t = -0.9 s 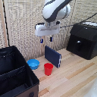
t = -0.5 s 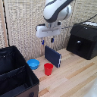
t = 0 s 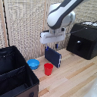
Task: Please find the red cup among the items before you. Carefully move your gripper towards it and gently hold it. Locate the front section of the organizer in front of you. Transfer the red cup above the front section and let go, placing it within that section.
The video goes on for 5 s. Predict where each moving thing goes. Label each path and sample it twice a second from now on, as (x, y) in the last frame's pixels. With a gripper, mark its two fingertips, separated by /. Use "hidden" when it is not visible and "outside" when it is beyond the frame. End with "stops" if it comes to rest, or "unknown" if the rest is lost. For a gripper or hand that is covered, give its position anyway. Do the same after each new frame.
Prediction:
red cup: (48, 69) (48, 69) (48, 69) (49, 69) (49, 68) (49, 65) (49, 58) (49, 50) (44, 46) (33, 53) (22, 60)
gripper: (57, 47)/(49, 49) (60, 56)/(52, 58) (60, 63)/(52, 65) (59, 65)/(51, 66) (56, 65)/(52, 65) (54, 64)/(53, 64) (55, 54)/(54, 54) (55, 46)/(54, 46) (50, 39)/(50, 39) (40, 40)/(40, 40) (29, 51)/(28, 51)

